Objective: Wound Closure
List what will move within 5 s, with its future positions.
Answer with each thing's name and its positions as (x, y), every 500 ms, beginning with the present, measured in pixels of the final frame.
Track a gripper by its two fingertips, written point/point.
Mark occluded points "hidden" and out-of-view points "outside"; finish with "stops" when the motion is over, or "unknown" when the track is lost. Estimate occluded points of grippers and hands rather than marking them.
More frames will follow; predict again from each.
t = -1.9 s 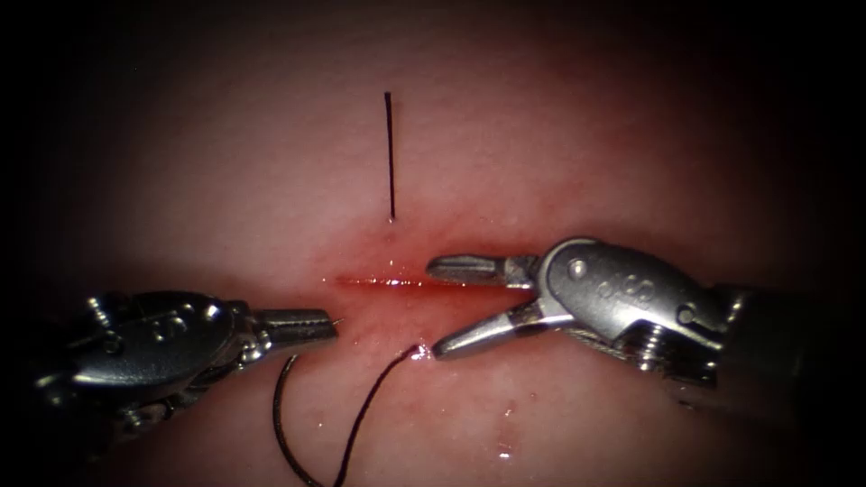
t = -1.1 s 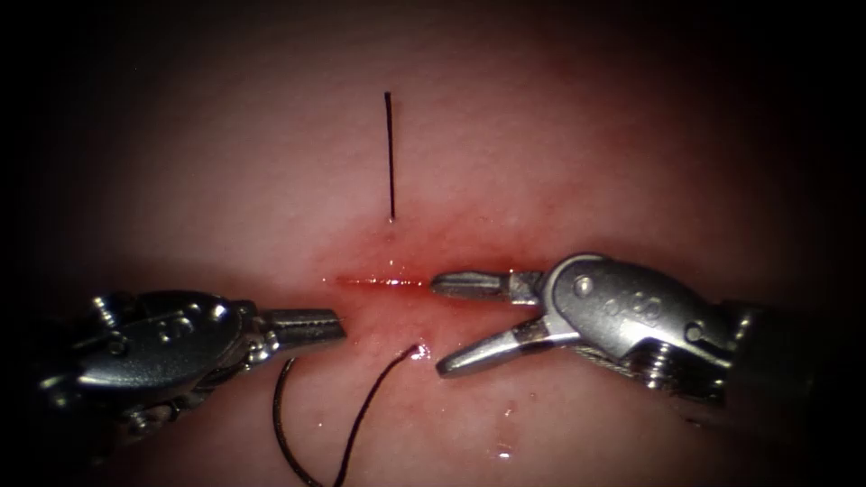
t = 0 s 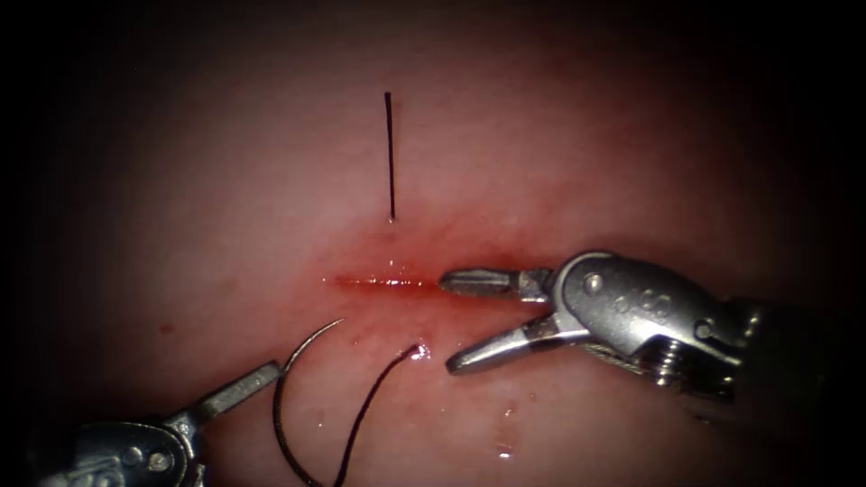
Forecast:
black suture thread: (371, 392) (371, 392) (371, 392) (373, 392) (371, 377) (376, 359) (382, 349) (379, 345) (376, 344) (390, 331) (378, 309)
left gripper: (277, 369)/(287, 485) (306, 387)/(296, 485) (359, 383)/(334, 485) (392, 444)/(384, 481) (413, 408)/(408, 433) (422, 386)/(418, 409) (441, 365)/(437, 390) (438, 353)/(434, 377) (432, 350)/(426, 375) (423, 328)/(408, 430) (413, 345)/(397, 465)
right gripper: (441, 281)/(448, 367) (441, 283)/(448, 368) (444, 287)/(451, 371) (445, 287)/(452, 372) (447, 281)/(456, 375) (413, 287)/(430, 380) (386, 276)/(411, 371) (356, 265)/(384, 361) (350, 297)/(357, 328) (393, 277)/(393, 294) (387, 237)/(387, 254)

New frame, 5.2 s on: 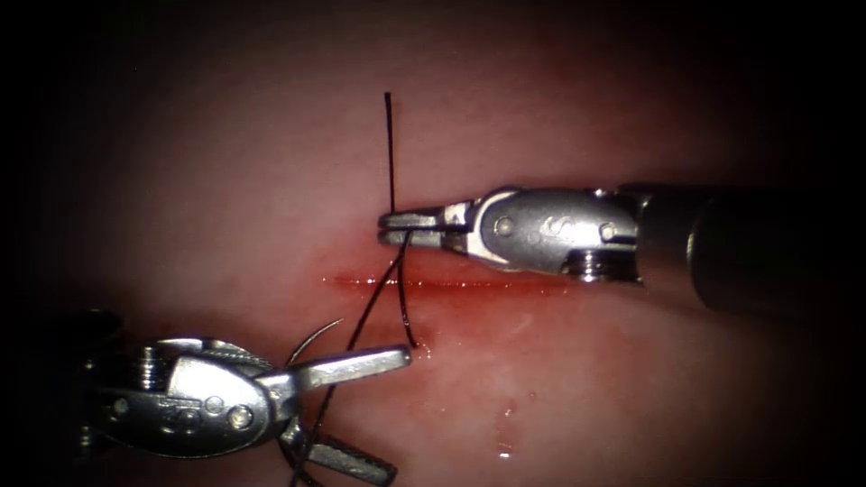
black suture thread: (369, 300) (366, 299) (363, 298) (363, 299) (360, 306) (349, 315) (342, 318) (339, 321) (334, 266) (339, 239) (341, 230)
left gripper: (409, 356)/(394, 476) (360, 369)/(345, 482) (321, 383)/(306, 485) (326, 412)/(310, 485) (326, 450)/(322, 476) (304, 434)/(300, 459) (277, 414)/(274, 439) (227, 396)/(225, 423) (198, 372)/(198, 401) (190, 330)/(192, 360) (202, 314)/(205, 343)
right gripper: (379, 221)/(379, 238) (373, 221)/(373, 237) (368, 221)/(368, 237) (368, 222)/(368, 238) (369, 222)/(369, 239) (378, 236)/(378, 252) (404, 275)/(408, 310) (448, 329)/(464, 414) (505, 294)/(516, 395) (537, 268)/(540, 372) (531, 276)/(533, 381)

